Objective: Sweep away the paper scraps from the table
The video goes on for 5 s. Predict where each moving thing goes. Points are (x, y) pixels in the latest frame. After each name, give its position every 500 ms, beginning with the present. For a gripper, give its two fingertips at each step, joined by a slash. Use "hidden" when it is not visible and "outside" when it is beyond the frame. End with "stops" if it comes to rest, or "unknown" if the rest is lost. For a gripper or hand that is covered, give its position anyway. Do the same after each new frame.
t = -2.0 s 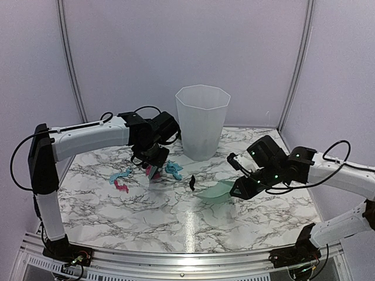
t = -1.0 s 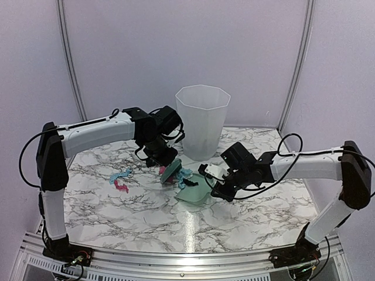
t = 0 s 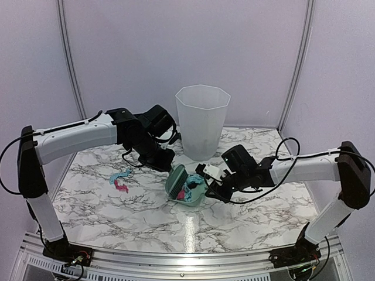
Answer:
green hand brush: (175, 179) (173, 174) (170, 169) (167, 168) (167, 166) (156, 149) (145, 134) (145, 135) (144, 132) (137, 128) (126, 127)
green dustpan: (189, 191) (190, 191) (189, 187) (188, 184) (184, 173) (184, 159) (184, 153) (182, 148) (181, 141) (180, 133) (177, 129)
large blue paper scrap: (191, 185) (192, 184) (190, 178) (188, 176) (186, 166) (184, 153) (185, 148) (183, 143) (183, 136) (185, 128) (185, 124)
crumpled pink paper scrap: (180, 193) (183, 191) (184, 186) (182, 185) (180, 175) (176, 162) (169, 153) (169, 149) (171, 143) (168, 132) (167, 125)
twisted black paper scrap: (193, 185) (193, 185) (190, 181) (187, 178) (184, 167) (184, 153) (185, 148) (183, 143) (183, 136) (185, 129) (185, 126)
robot's left gripper: (168, 170)/(169, 170) (164, 165)/(165, 165) (161, 162)/(161, 162) (155, 157)/(155, 156) (157, 157)/(157, 157) (142, 136)/(142, 136) (128, 130)/(128, 130) (118, 123)/(118, 123) (123, 128)/(123, 128) (115, 126)/(116, 126) (105, 124)/(105, 124)
robot's right gripper: (206, 195)/(208, 191) (207, 196)/(209, 192) (203, 192)/(205, 189) (202, 190)/(204, 187) (196, 182)/(198, 179) (195, 170)/(198, 167) (199, 163)/(202, 160) (197, 157)/(200, 154) (192, 153)/(195, 151) (197, 139)/(201, 137) (194, 133)/(198, 132)

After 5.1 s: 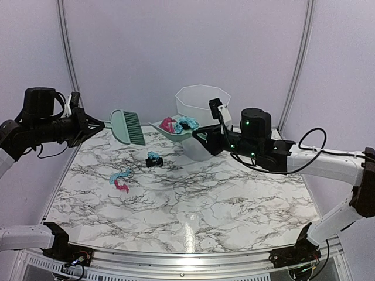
green hand brush: (124, 127) (110, 128) (107, 133) (105, 136) (106, 137) (110, 137) (121, 126) (142, 117) (161, 112) (171, 123) (170, 139)
green dustpan: (176, 128) (173, 109) (184, 95) (198, 84) (205, 79) (205, 73) (209, 71) (199, 71) (214, 63) (226, 71) (225, 84)
large blue paper scrap: (185, 124) (183, 105) (190, 93) hidden hidden (204, 95) hidden hidden hidden hidden hidden
crumpled pink paper scrap: (168, 125) (165, 103) (179, 89) (199, 76) (213, 81) hidden hidden hidden hidden hidden hidden
twisted black paper scrap: (185, 125) (183, 107) hidden hidden hidden hidden hidden hidden hidden hidden hidden
robot's left gripper: (103, 126)/(103, 126) (91, 128)/(91, 128) (90, 133)/(91, 133) (89, 136)/(89, 136) (90, 137)/(90, 136) (96, 135)/(96, 134) (106, 123)/(107, 123) (130, 114)/(130, 114) (153, 110)/(153, 110) (169, 126)/(170, 126) (156, 134)/(156, 134)
robot's right gripper: (193, 133)/(197, 132) (192, 114)/(195, 112) (197, 96)/(201, 97) (214, 87)/(216, 90) (221, 82)/(221, 86) (222, 80)/(220, 85) (225, 78)/(223, 83) (219, 77)/(217, 82) (237, 65)/(236, 70) (249, 82)/(248, 87) (243, 90)/(243, 95)

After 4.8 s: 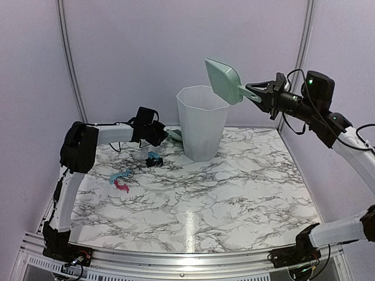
green hand brush: (174, 135) (163, 146) (154, 151) (142, 121) (128, 134) (134, 144) (140, 149) (145, 154) (154, 159) (163, 168) (168, 173)
green dustpan: (227, 83) (222, 87) (219, 91) (218, 89) (194, 118) (227, 172) (218, 181) (204, 185) (194, 183) (187, 183) (184, 185)
twisted black paper scrap: hidden hidden hidden hidden (181, 174) (197, 177) (193, 177) (186, 178) (179, 175) (180, 176) (184, 178)
crumpled black paper scrap: (154, 162) (153, 166) (153, 168) (156, 167) (159, 164) (159, 164) (160, 164) (162, 164) (170, 167) (176, 174) (181, 179)
small blue paper scrap: (153, 156) (150, 160) (148, 163) (148, 163) (148, 163) (148, 163) (150, 164) (152, 165) (161, 169) (169, 178) (175, 184)
dark green paper scrap: hidden hidden hidden (154, 156) (154, 156) (154, 156) (156, 157) (159, 159) (167, 162) (175, 169) (181, 173)
robot's left gripper: (166, 135)/(166, 135) (145, 144)/(145, 143) (143, 148)/(144, 148) (129, 116)/(129, 116) (120, 130)/(121, 130) (128, 139)/(129, 139) (131, 139)/(131, 139) (141, 151)/(142, 151) (149, 154)/(149, 154) (158, 164)/(158, 164) (163, 169)/(163, 169)
robot's right gripper: (247, 86)/(247, 91) (239, 93)/(240, 98) (237, 94)/(238, 99) (240, 89)/(242, 92) (213, 120)/(216, 119) (238, 181)/(242, 178) (229, 187)/(233, 184) (219, 189)/(221, 186) (209, 186)/(211, 183) (202, 188)/(204, 185) (199, 191)/(202, 188)

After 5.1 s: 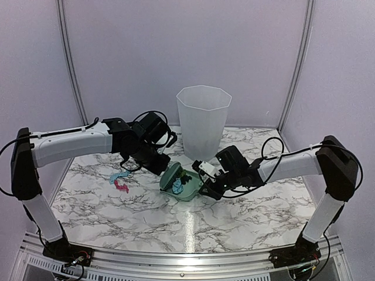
green hand brush: (169, 174) (168, 171) (162, 160) (149, 149) (144, 158) (158, 166) (168, 173) (170, 173) (169, 170) (165, 160) (149, 145)
green dustpan: (184, 186) (182, 184) (181, 182) (179, 179) (184, 185) (180, 182) stops
twisted black paper scrap: (185, 179) (183, 175) (179, 173) (177, 170) (181, 175) (180, 172) (189, 176) (190, 176) (187, 177) stops
crumpled black paper scrap: (182, 180) (179, 179) (175, 175) (173, 172) (177, 178) (175, 174) (181, 182) stops
small blue paper scrap: (177, 186) (176, 186) (173, 185) (170, 182) (175, 188) (172, 184) (176, 187) (178, 187) stops
dark green paper scrap: (182, 174) (178, 173) (172, 170) (168, 169) (170, 169) (170, 169) (181, 177) (185, 177) stops
robot's left gripper: (164, 169)/(164, 169) (160, 165)/(161, 165) (156, 156)/(157, 156) (143, 143)/(143, 143) (140, 153)/(140, 154) (155, 161)/(156, 161) (164, 167)/(164, 167) (164, 165)/(164, 165) (162, 162)/(162, 163) (155, 151)/(156, 151) (137, 135)/(137, 135)
robot's right gripper: (200, 192)/(202, 189) (197, 190)/(200, 187) (196, 189)/(198, 186) (193, 184)/(195, 181) (199, 191)/(201, 188) (195, 189)/(198, 186) (194, 189)/(197, 186) (192, 187)/(195, 185) (191, 188)/(193, 185) (192, 190)/(194, 188) (191, 191)/(194, 188)

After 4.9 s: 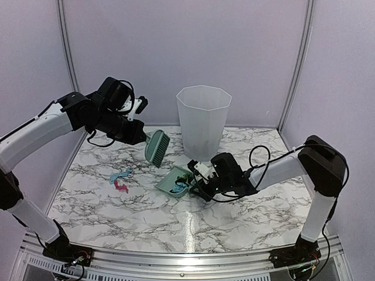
green hand brush: (155, 146) (129, 140) (115, 139) (108, 138) (104, 139) (100, 142) (99, 144) (98, 145) stops
green dustpan: (177, 182) (177, 179) (172, 169) (168, 164) (159, 152) (153, 140) (151, 123) (161, 97) (188, 84) (195, 76) (201, 72)
twisted black paper scrap: (186, 179) (185, 175) (180, 166) (176, 160) (167, 149) (161, 138) (159, 121) (169, 94) (196, 83) hidden hidden
crumpled black paper scrap: (180, 180) (179, 176) (175, 167) (170, 162) (162, 150) (156, 139) (154, 122) (165, 94) (192, 83) hidden hidden
small blue paper scrap: (179, 187) (179, 183) (174, 174) (170, 168) (162, 157) (156, 146) (153, 129) (164, 100) (194, 85) hidden (213, 95)
dark green paper scrap: (187, 177) (187, 174) (180, 164) (176, 158) (167, 146) (163, 135) (162, 119) (175, 96) (200, 87) hidden hidden
robot's left gripper: (143, 139)/(144, 139) (117, 131)/(117, 131) (105, 134)/(105, 134) (98, 133)/(98, 133) (95, 135)/(95, 135) (91, 138)/(91, 138) (89, 141)/(89, 141) (89, 141)/(89, 141) (89, 144)/(89, 144) stops
robot's right gripper: (191, 191)/(193, 188) (191, 188)/(193, 185) (187, 177)/(189, 174) (184, 172)/(186, 169) (176, 161)/(179, 158) (171, 151)/(174, 147) (169, 134)/(172, 131) (173, 103)/(177, 101) (203, 93)/(206, 94) (210, 85)/(212, 89) (214, 83)/(214, 87)

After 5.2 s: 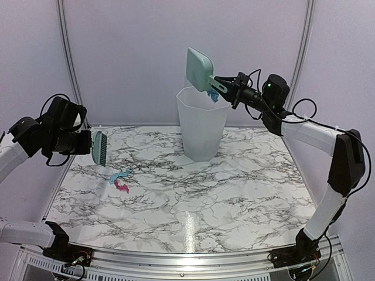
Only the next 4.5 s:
green hand brush: (98, 148) (98, 144) (100, 145) (104, 157) (105, 165) (111, 170) (120, 178) (128, 183) (128, 169) (128, 166)
green dustpan: (202, 71) (209, 64) (195, 75) (164, 110) (154, 193) (152, 201) (149, 197) (150, 194) stops
long blue paper scrap: (120, 175) (120, 175) (120, 175) (120, 175) (120, 175) (122, 175) (133, 181) (144, 186) stops
thin pink paper scrap: (121, 187) (121, 187) (121, 187) (121, 187) (121, 187) (124, 188) (138, 195) (144, 194) (149, 198) (149, 198)
robot's left gripper: (89, 144)/(89, 144) (88, 142)/(89, 142) (92, 137)/(92, 137) (98, 149)/(98, 149) (100, 158)/(100, 158) (106, 164)/(107, 164) (112, 170)/(113, 171) (119, 176)/(119, 176) (117, 161)/(117, 161) (122, 157)/(122, 158)
robot's right gripper: (216, 79)/(215, 83) (223, 74)/(220, 79) (213, 70)/(212, 75) (180, 115)/(183, 114) (169, 195)/(171, 190) (168, 204)/(170, 200) (167, 203)/(170, 200) (169, 200)/(172, 197) (171, 204)/(174, 200) (171, 205)/(174, 202)

